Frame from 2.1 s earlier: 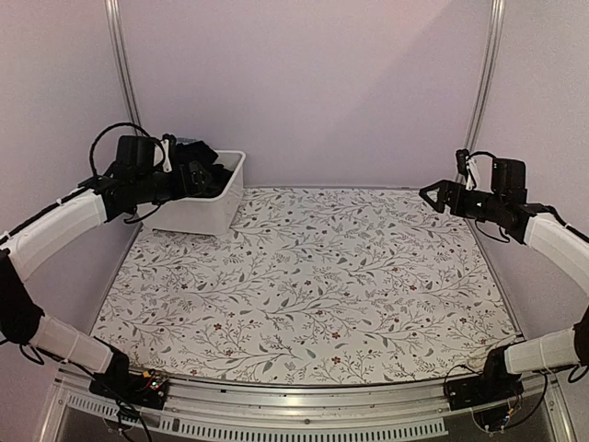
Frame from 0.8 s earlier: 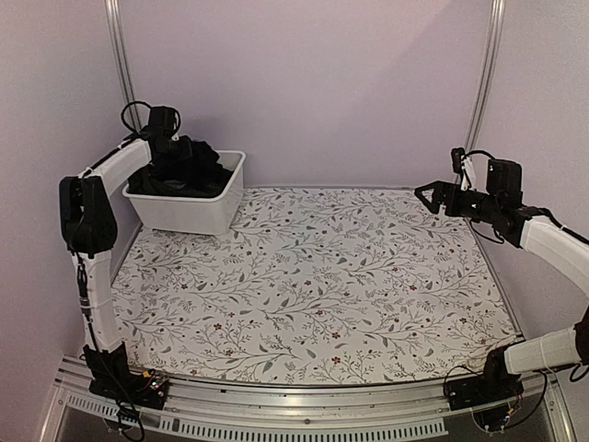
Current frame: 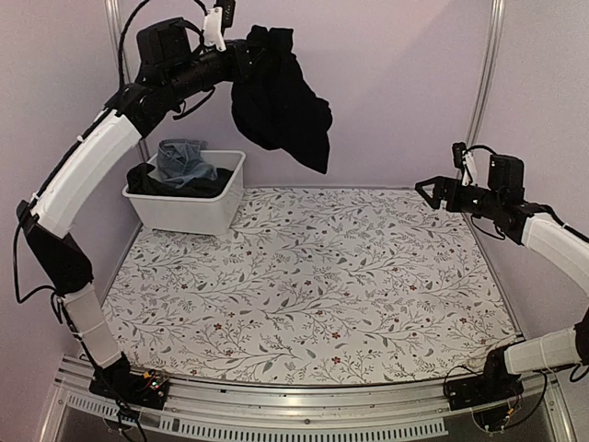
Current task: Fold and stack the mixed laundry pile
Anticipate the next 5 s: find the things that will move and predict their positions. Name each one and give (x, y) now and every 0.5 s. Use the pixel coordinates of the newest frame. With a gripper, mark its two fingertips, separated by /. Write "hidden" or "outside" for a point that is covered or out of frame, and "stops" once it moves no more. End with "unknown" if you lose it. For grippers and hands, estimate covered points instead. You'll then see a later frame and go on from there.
black t-shirt: (281, 99) (286, 256) (284, 275) (283, 275) (283, 275) (296, 275) (325, 268) (343, 263) (356, 259) (367, 256) (355, 265)
left gripper: (263, 52)/(263, 57) (283, 190)/(275, 203) (263, 236)/(257, 252) (247, 282)/(245, 295) (245, 287)/(244, 296) (231, 263)/(231, 266) (240, 256)/(237, 266) (241, 242)/(237, 252) (236, 220)/(234, 228) (231, 204)/(231, 209) (225, 220)/(225, 225)
right gripper: (415, 186)/(433, 207) (418, 188)/(437, 210) (387, 226)/(411, 243) (328, 269)/(351, 276) (322, 274)/(335, 283) (371, 252)/(374, 260) (410, 226)/(412, 231) (428, 207)/(430, 212) (441, 186)/(442, 191) (449, 172)/(451, 178) (431, 201)/(440, 212)

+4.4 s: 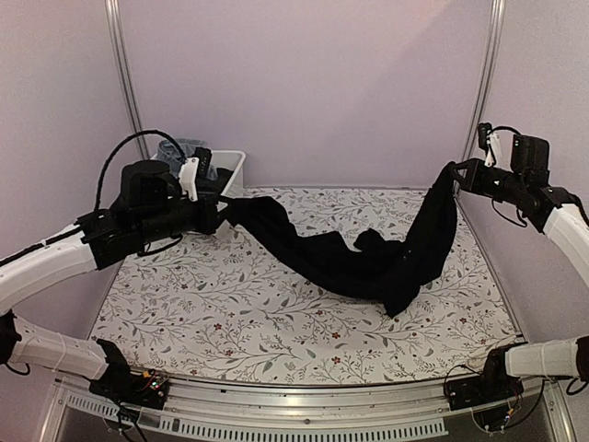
black t-shirt: (368, 255) (357, 263) (345, 272) (342, 274) (342, 274) (354, 243) (366, 210) (377, 206) (388, 203) (383, 189) (368, 217)
left gripper: (232, 202)/(232, 207) (226, 218)/(226, 223) (220, 234)/(220, 238) (219, 236)/(219, 240) (220, 234)/(220, 238) (218, 202)/(218, 206) (213, 150)/(213, 155) (208, 108)/(208, 114) (201, 77)/(201, 83) (205, 76)/(205, 81) (223, 99)/(223, 104)
right gripper: (452, 168)/(453, 173) (434, 197)/(441, 207) (415, 226)/(430, 241) (398, 282)/(416, 295) (388, 298)/(400, 307) (417, 213)/(421, 219) (488, 118)/(489, 123) (517, 63)/(517, 69) (517, 38)/(517, 43) (516, 47)/(516, 53) (487, 88)/(487, 94)

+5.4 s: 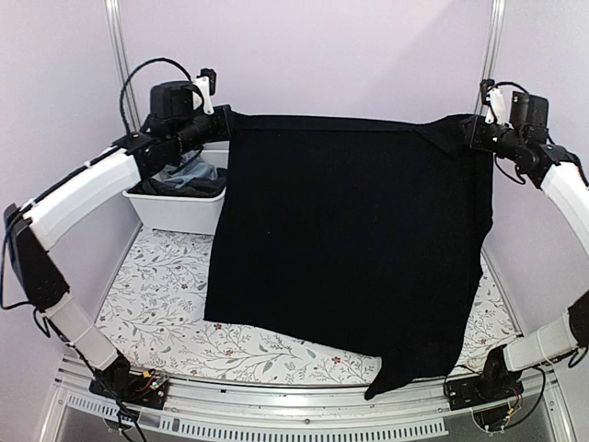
black t-shirt: (355, 241) (361, 264) (361, 264) (361, 264) (361, 264) (360, 264) (352, 262) (342, 260) stops
white laundry basket: (187, 194) (187, 194) (187, 194) (187, 194) (187, 194) (186, 194) (181, 193) (174, 193) stops
left gripper: (238, 120)/(238, 124) (264, 140)/(265, 157) (269, 177)/(267, 195) (271, 225)/(267, 241) (275, 200)/(272, 212) (275, 209)/(273, 216) (260, 207)/(257, 215) (255, 203)/(252, 213) (266, 211)/(262, 229) (245, 245)/(243, 263) (261, 270)/(257, 287)
right gripper: (461, 124)/(462, 130) (417, 142)/(425, 154) (415, 186)/(423, 196) (413, 225)/(421, 235) (411, 216)/(418, 226) (410, 215)/(414, 221) (402, 208)/(405, 214) (398, 203)/(404, 211) (425, 221)/(443, 237) (443, 273)/(461, 291) (450, 295)/(466, 317)

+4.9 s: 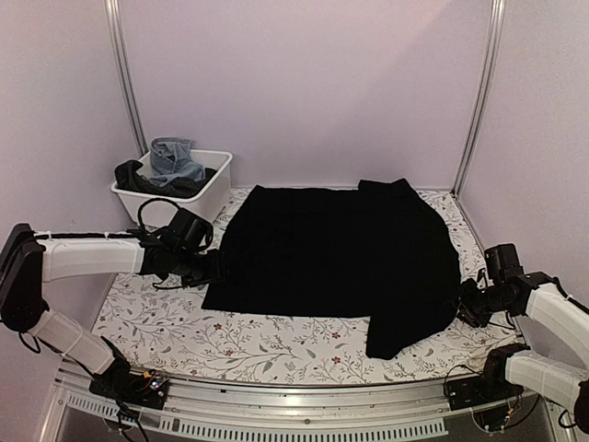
black t-shirt: (342, 260) (342, 260) (342, 260) (340, 258) (328, 249) (327, 249) (327, 249) (327, 249) (326, 249) (326, 250) (339, 258)
left gripper: (228, 259)/(226, 276) (352, 300)/(342, 317) (406, 347)/(391, 357) (398, 329)/(389, 337) (359, 242)/(357, 248) (336, 229)/(332, 239) (318, 229)/(313, 242) (311, 233)/(306, 246) (305, 230)/(301, 243) (296, 222)/(292, 234) (287, 242)/(282, 257)
right gripper: (452, 300)/(466, 321) (446, 281)/(466, 304) (440, 272)/(462, 293) (439, 265)/(461, 285) (433, 252)/(455, 270) (402, 254)/(422, 269) (383, 260)/(401, 271) (375, 262)/(392, 272) (383, 262)/(396, 269) (405, 265)/(418, 275) (431, 309)/(448, 322)

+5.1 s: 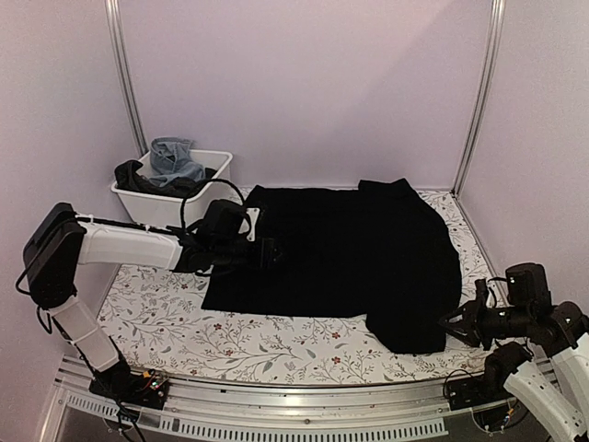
black t-shirt: (342, 261) (344, 263) (344, 263) (344, 263) (344, 263) (344, 263) (344, 263) (344, 263) (344, 263) (345, 261) (348, 248)
left gripper: (284, 248)/(280, 263) (242, 239)/(240, 254) (223, 249)/(219, 262) (216, 262)/(210, 272) (214, 269)/(208, 280) (212, 271)/(206, 281) (213, 283)/(208, 291) (215, 298)/(213, 305) (216, 299)/(214, 303) (212, 291)/(210, 296) (216, 262)/(214, 266)
right gripper: (438, 321)/(456, 336) (442, 288)/(463, 318) (450, 296)/(463, 319) (450, 295)/(463, 318) (443, 302)/(456, 323) (439, 306)/(450, 323) (441, 304)/(449, 316) (446, 299)/(450, 308) (448, 295)/(452, 304) (454, 284)/(457, 292) (458, 258)/(461, 267)

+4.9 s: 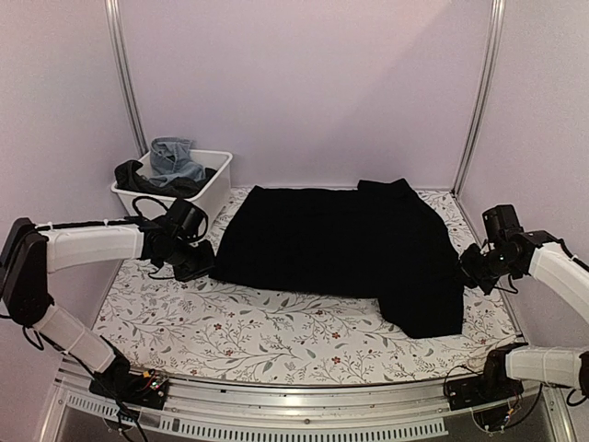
black t-shirt: (348, 250) (347, 241) (347, 237) (347, 237) (347, 237) (347, 237) (347, 237) (339, 248) (333, 258) stops
left gripper: (215, 264)/(214, 269) (223, 245)/(221, 250) (231, 235)/(229, 239) (232, 232)/(231, 238) (224, 220)/(224, 236) (224, 239)/(223, 250) (224, 259)/(222, 265) (210, 276)/(208, 282) (205, 283)/(203, 292) (267, 255)/(265, 273) (380, 303)/(372, 317)
right gripper: (459, 261)/(462, 269) (453, 244)/(456, 251) (446, 230)/(449, 238) (441, 229)/(447, 239) (444, 224)/(464, 248) (450, 243)/(462, 261) (457, 262)/(461, 273) (457, 276)/(460, 287) (455, 285)/(459, 300) (452, 286)/(458, 305) (450, 301)/(455, 315)

